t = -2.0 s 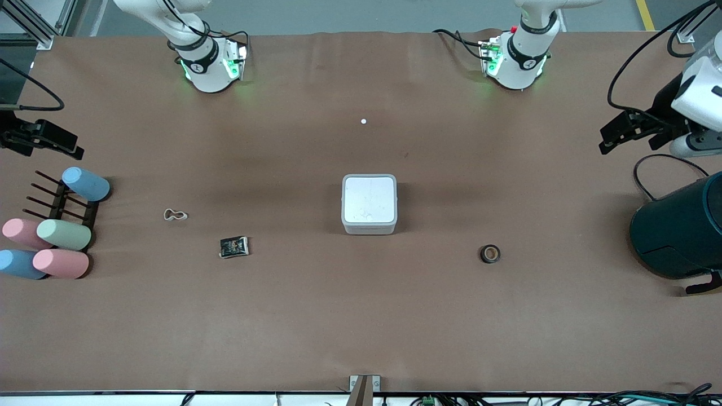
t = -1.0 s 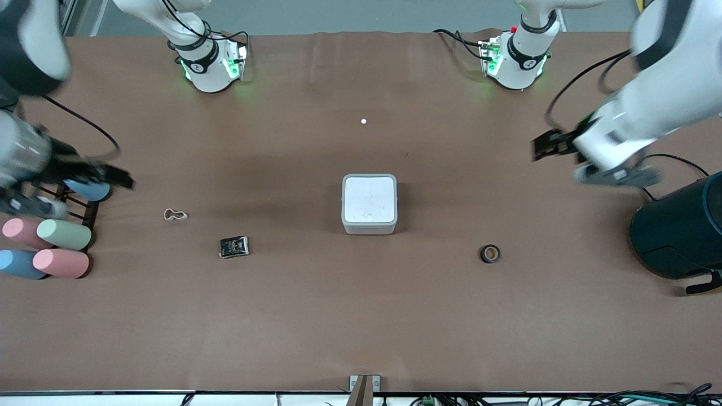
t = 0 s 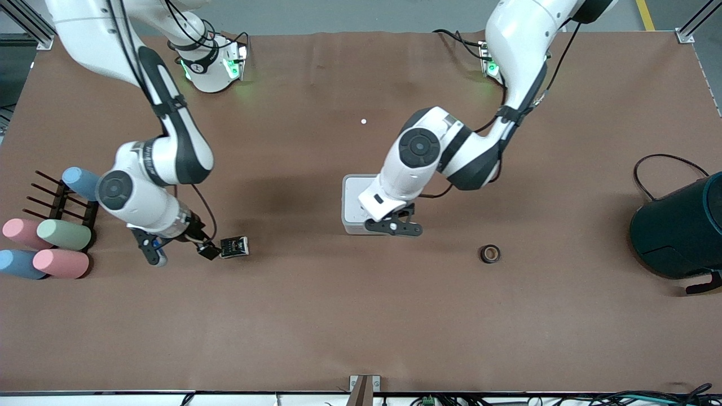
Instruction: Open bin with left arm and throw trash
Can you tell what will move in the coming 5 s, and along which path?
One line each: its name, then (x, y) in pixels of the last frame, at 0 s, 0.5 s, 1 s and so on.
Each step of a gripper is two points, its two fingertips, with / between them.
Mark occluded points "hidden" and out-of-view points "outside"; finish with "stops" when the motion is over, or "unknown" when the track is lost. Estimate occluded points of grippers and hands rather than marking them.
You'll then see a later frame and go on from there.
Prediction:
white bin lid: (369, 200) (369, 200) (369, 200) (369, 192) (369, 173) stops
small black packet: (233, 247) (233, 247) (233, 247) (234, 248) (249, 246) (298, 233) (337, 215) (354, 209) (361, 208) stops
robot's left gripper: (381, 217)/(382, 218) (363, 210)/(363, 210) (365, 213)/(366, 213) (369, 212)/(370, 212) (422, 224)/(423, 224) (451, 231)/(459, 233) (455, 233)/(485, 243) (471, 239)/(501, 251) (479, 243)/(508, 255) (481, 244)/(501, 254) (484, 250)/(499, 257)
robot's right gripper: (201, 229)/(217, 252) (223, 232)/(229, 259) (232, 230)/(236, 257) (229, 246)/(230, 257) (240, 243)/(240, 254) (299, 225)/(298, 237) (336, 208)/(336, 219) (356, 205)/(356, 216) (361, 200)/(361, 212) (357, 186)/(358, 217) (315, 206)/(312, 240)

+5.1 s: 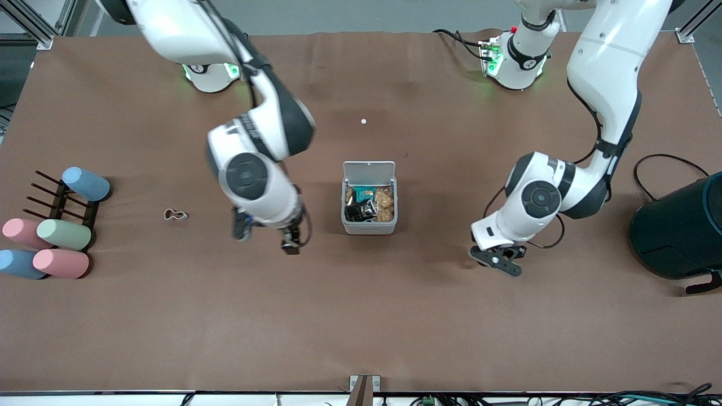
pale rubber band: (176, 214) hidden (176, 214) (176, 214) (176, 214) (178, 213) (191, 210) (226, 210) (293, 210) (342, 207) (360, 203)
robot's left gripper: (481, 248)/(496, 255) (428, 213)/(444, 218) (387, 190)/(403, 194) (383, 189)/(399, 193) (382, 191)/(401, 195) (382, 196)/(414, 202) (447, 220)/(486, 218) (544, 199)/(589, 194) (600, 152)/(647, 149) (604, 153)/(651, 151) (607, 153)/(655, 151)
robot's right gripper: (301, 208)/(300, 243) (203, 216)/(218, 246) (156, 207)/(179, 226) (156, 210)/(178, 224) (162, 213)/(185, 226) (170, 215)/(183, 222) (178, 207)/(179, 208) (212, 210)/(213, 212) (285, 206)/(286, 208) (338, 203)/(339, 205) (351, 199)/(355, 207)

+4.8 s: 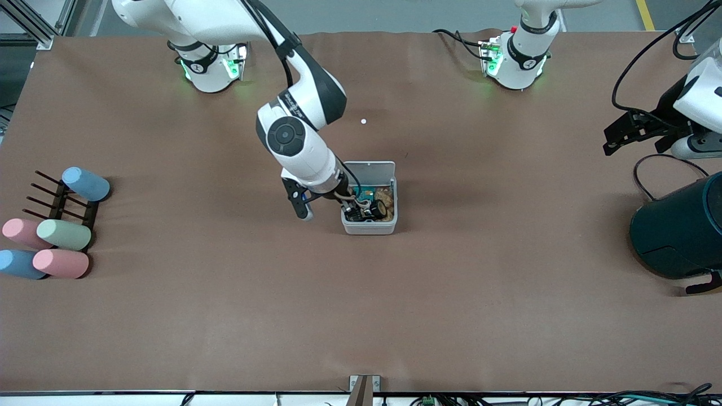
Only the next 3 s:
robot's right gripper: (350, 200)/(351, 203) (349, 200)/(354, 210) (340, 201)/(346, 216) (265, 204)/(270, 223) (145, 173)/(158, 190) (58, 111)/(96, 127) (19, 116)/(63, 126)

